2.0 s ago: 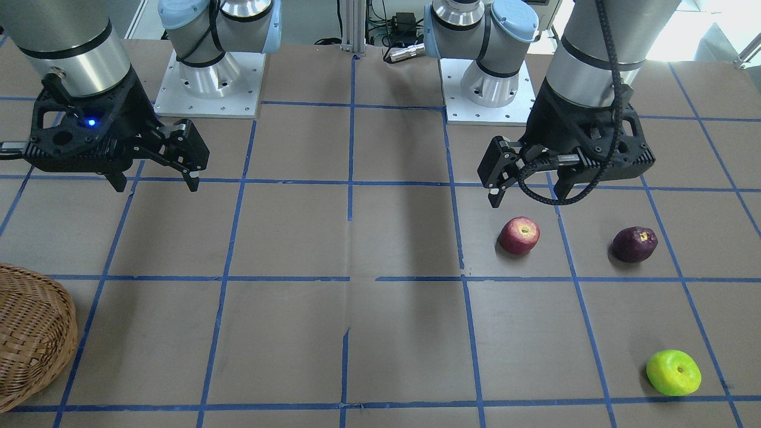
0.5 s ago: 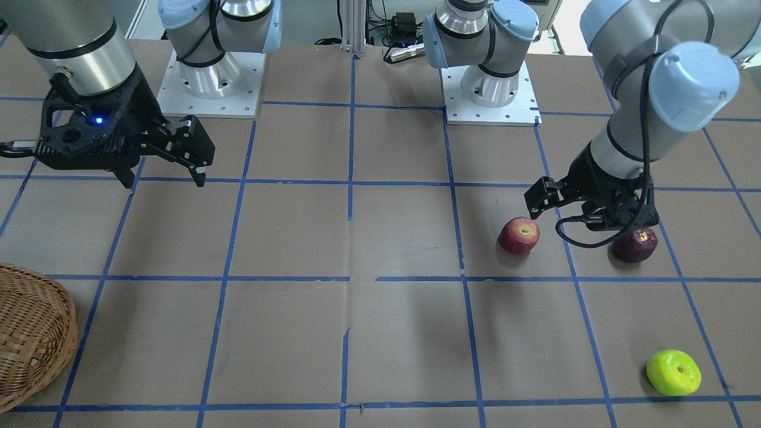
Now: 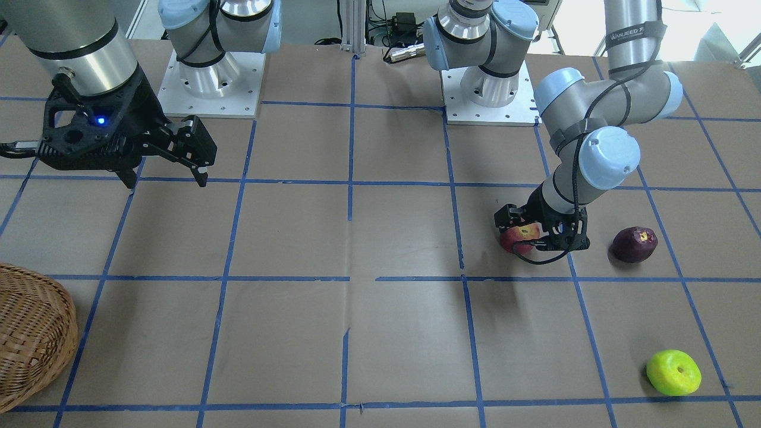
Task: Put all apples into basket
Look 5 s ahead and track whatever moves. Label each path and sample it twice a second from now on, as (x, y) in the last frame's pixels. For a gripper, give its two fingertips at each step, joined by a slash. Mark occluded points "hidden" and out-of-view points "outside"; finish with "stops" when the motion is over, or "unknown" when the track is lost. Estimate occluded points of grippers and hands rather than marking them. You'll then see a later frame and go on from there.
red apple: (518, 235) (495, 245) (471, 255) (439, 264) (388, 271) (354, 276) (354, 276) (354, 276) (352, 277) (339, 280) (316, 284)
robot's left gripper: (540, 228)/(501, 229) (530, 233)/(495, 234) (523, 244)/(492, 249) (438, 251)/(407, 263) (373, 263)/(341, 273) (390, 251)/(348, 263) (472, 184)/(421, 190) (578, 164)/(526, 169) (652, 187)/(603, 188) (676, 214)/(629, 212) (671, 246)/(628, 241)
robot's right gripper: (203, 182)/(138, 183) (203, 182)/(138, 184) (203, 183)/(138, 185) (202, 184)/(137, 185) (200, 182)/(135, 184) (199, 184)/(133, 185) (244, 223)/(184, 223) (350, 279)/(300, 281) (371, 278)/(326, 279) (372, 280)/(330, 282) (343, 279)/(311, 283)

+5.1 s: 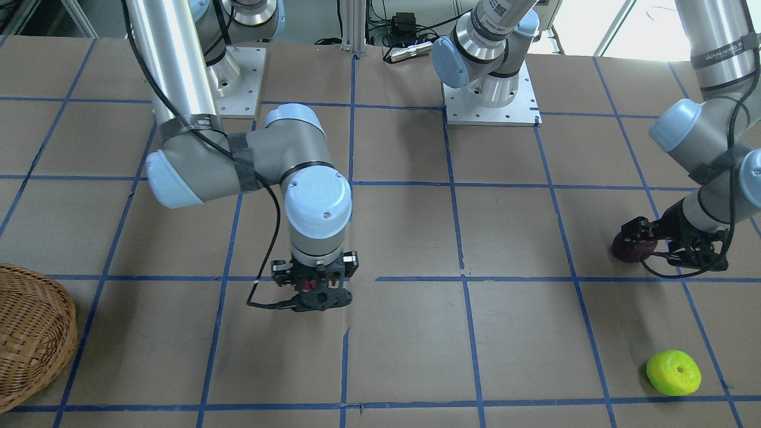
dark purple apple: (634, 244) (634, 239) (627, 235) (536, 248) (438, 263) (365, 275) (356, 273) stops
robot's left gripper: (668, 247)/(626, 242) (650, 251)/(612, 245) (646, 240)/(614, 237) (569, 246)/(538, 254) (444, 260)/(411, 269) (375, 270)/(342, 276) (378, 263)/(335, 270) (441, 227)/(391, 231) (565, 227)/(512, 229) (686, 288)/(634, 288) (718, 337)/(669, 335)
robot's right gripper: (332, 280)/(300, 284) (184, 297)/(144, 302) outside outside outside outside (36, 328)/outside (178, 309)/(117, 316) (334, 279)/(284, 276) (366, 257)/(323, 251) (373, 264)/(331, 259)

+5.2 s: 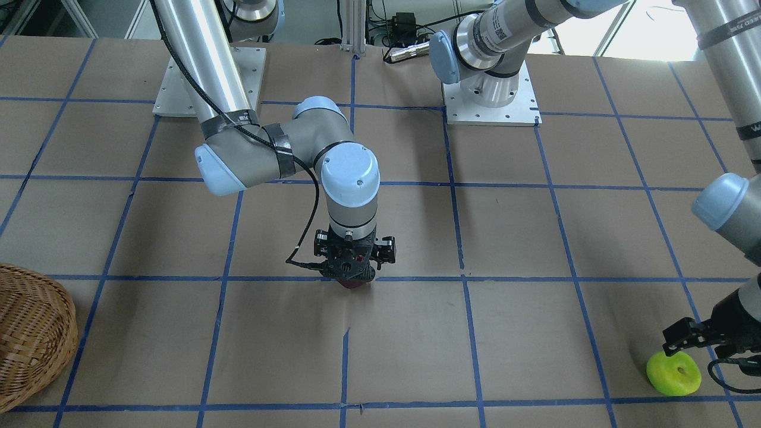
dark purple apple: (351, 272) (351, 272) (261, 284) (121, 302) (43, 311) hidden hidden hidden hidden hidden (17, 309)
green apple: (673, 372) (673, 372) (662, 359) (644, 339) (593, 319) (501, 299) (419, 282) (362, 274) (340, 271) stops
robot's left gripper: (715, 354)/(667, 350) (696, 371)/(651, 368) (689, 378)/(645, 374) (675, 357)/(634, 353) (610, 314)/(569, 316) (490, 284)/(451, 293) (398, 271)/(360, 277) (364, 269)/(321, 271) (398, 237)/(350, 240) (468, 154)/(417, 157) (523, 141)/(471, 145)
robot's right gripper: (377, 264)/(335, 260) (378, 268)/(336, 264) (349, 289)/(316, 285) (199, 311)/(157, 309) outside outside outside (26, 328)/outside (151, 315)/(90, 324) (304, 282)/(253, 283) (371, 261)/(326, 259)

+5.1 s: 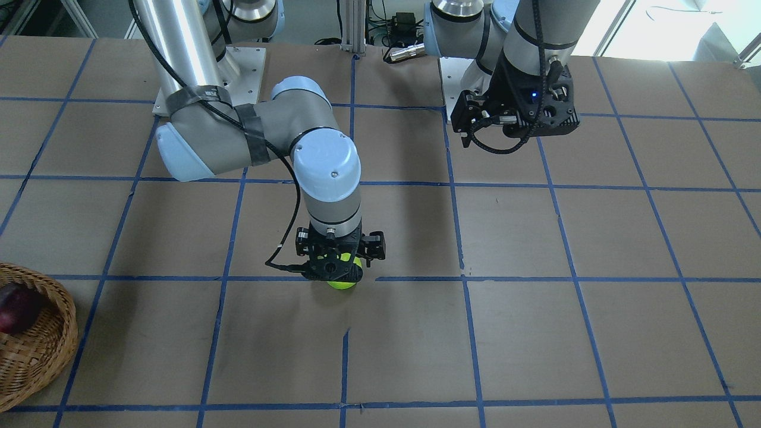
robot's left gripper: (525, 141)/(473, 146) (534, 138)/(481, 143) (538, 140)/(485, 145) (542, 144)/(488, 148) stops
robot's right gripper: (372, 262)/(328, 259) (364, 269)/(322, 266) (359, 275)/(316, 272) (360, 274)/(317, 271) (366, 270)/(322, 268) (368, 263)/(325, 263) (367, 260)/(322, 259) (365, 259)/(321, 258) (365, 266)/(324, 265) (356, 272)/(316, 272) (196, 295)/(142, 297)

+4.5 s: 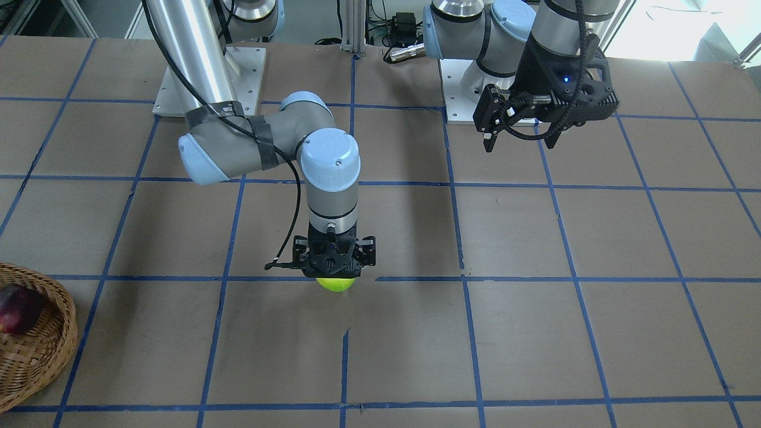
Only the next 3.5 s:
green apple: (335, 273) hidden hidden hidden hidden (1, 355) stops
robot's right gripper: (355, 272)/(315, 272) (191, 296)/(137, 297) outside outside outside (150, 215)/(81, 222) (229, 139)/(167, 140) (215, 169)/(152, 167)

